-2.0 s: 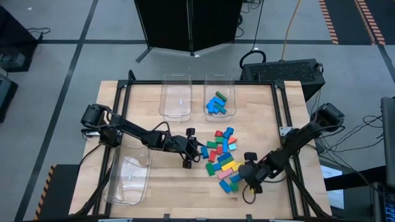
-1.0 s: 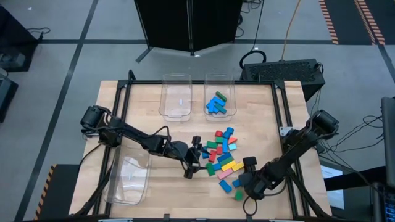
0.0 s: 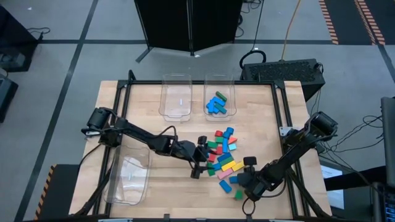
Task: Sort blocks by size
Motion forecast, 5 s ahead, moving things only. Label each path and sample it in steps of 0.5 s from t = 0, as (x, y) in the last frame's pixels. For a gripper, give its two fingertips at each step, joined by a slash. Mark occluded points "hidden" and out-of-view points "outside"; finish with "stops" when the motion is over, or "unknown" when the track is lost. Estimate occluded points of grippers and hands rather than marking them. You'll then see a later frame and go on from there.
long blue block: (236, 179) (226, 169) (224, 145) (222, 121) (219, 100) (217, 98) (214, 96) (214, 96) (215, 98) stops
robot's left gripper: (217, 155)/(215, 169) (218, 163)/(212, 175) (218, 152)/(215, 165) (210, 140)/(210, 153) (204, 131)/(205, 144) (198, 124)/(200, 137) (194, 122)/(197, 135) (191, 119)/(195, 131) (192, 121)/(195, 133) stops
robot's right gripper: (242, 179)/(242, 174) (231, 171)/(232, 166) (225, 153)/(227, 148) (227, 125)/(228, 120) (222, 102)/(225, 99) (219, 96)/(222, 93) (216, 100)/(219, 97) (216, 100)/(221, 95) (218, 98)/(223, 93) (224, 97)/(228, 91) (225, 101)/(229, 93)

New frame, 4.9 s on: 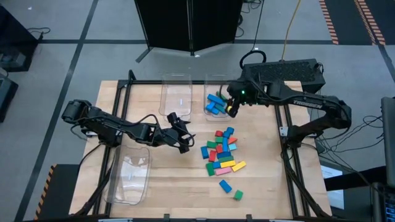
robot's right gripper: (225, 100)/(229, 93) (222, 110)/(225, 104) (223, 127)/(225, 122) (225, 140)/(226, 135) (232, 149)/(233, 144) (231, 157)/(231, 151) (238, 152)/(238, 146) (242, 163)/(240, 156) (242, 169)/(240, 161) (240, 169)/(239, 162) (237, 167)/(237, 164)

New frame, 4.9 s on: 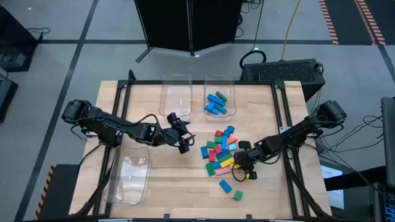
long yellow block: (236, 165) (232, 162) (220, 146) (223, 114) (223, 96) (220, 95) (217, 94) (214, 92) stops
robot's right gripper: (239, 168)/(238, 164) (230, 165)/(230, 161) (222, 147)/(222, 144) (223, 117)/(224, 114) (224, 100)/(226, 98) (218, 94)/(220, 92) (216, 96)/(219, 92) (216, 95)/(220, 90) (217, 95)/(219, 90) (216, 101)/(218, 97) (215, 114)/(217, 109)

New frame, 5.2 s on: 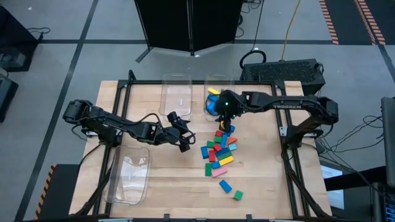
long yellow block: (226, 160) (226, 160) (226, 160) (226, 161) (226, 161) (228, 164) (227, 164) (226, 163) (223, 157) (219, 151) (216, 141)
robot's right gripper: (216, 120)/(217, 115) (216, 137)/(216, 131) (225, 153)/(224, 147) (229, 163)/(228, 157) (232, 164)/(230, 158) (236, 172)/(234, 166) (231, 169)/(230, 160) (231, 168)/(230, 159) (231, 166)/(231, 163) (225, 163)/(225, 159) (217, 142)/(217, 139)

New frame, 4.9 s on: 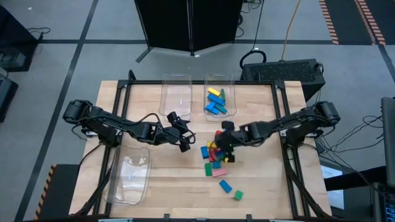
long yellow block: (217, 146) (214, 123) (216, 105) (218, 102) (218, 104) stops
robot's right gripper: (217, 146)/(217, 142) (216, 126)/(217, 123) (220, 105)/(221, 102) (220, 105)/(221, 102) (220, 109)/(220, 106) (219, 109)/(220, 104) (217, 106)/(219, 101) (220, 102)/(222, 98) (221, 122)/(221, 117) (220, 140)/(220, 134) (222, 149)/(222, 144)

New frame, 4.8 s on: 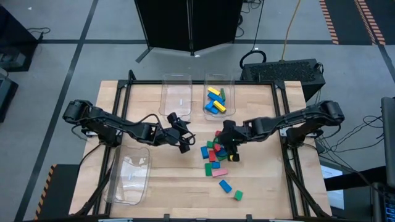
long green block: (225, 156) (225, 156) (225, 156) (225, 156) (226, 159) (224, 157) (222, 154) (220, 150) (218, 132) (219, 113) (221, 97)
robot's left gripper: (191, 123)/(195, 135) (192, 123)/(196, 135) (206, 138)/(206, 151) (207, 144)/(206, 157) stops
robot's right gripper: (220, 148)/(220, 143) (223, 150)/(222, 145) (223, 155)/(223, 150) (228, 157)/(227, 152) (230, 161)/(229, 156) (231, 164)/(231, 160) (230, 162)/(229, 160) (223, 155)/(223, 153) (221, 134)/(221, 132) (221, 116)/(221, 114) (225, 100)/(225, 99)

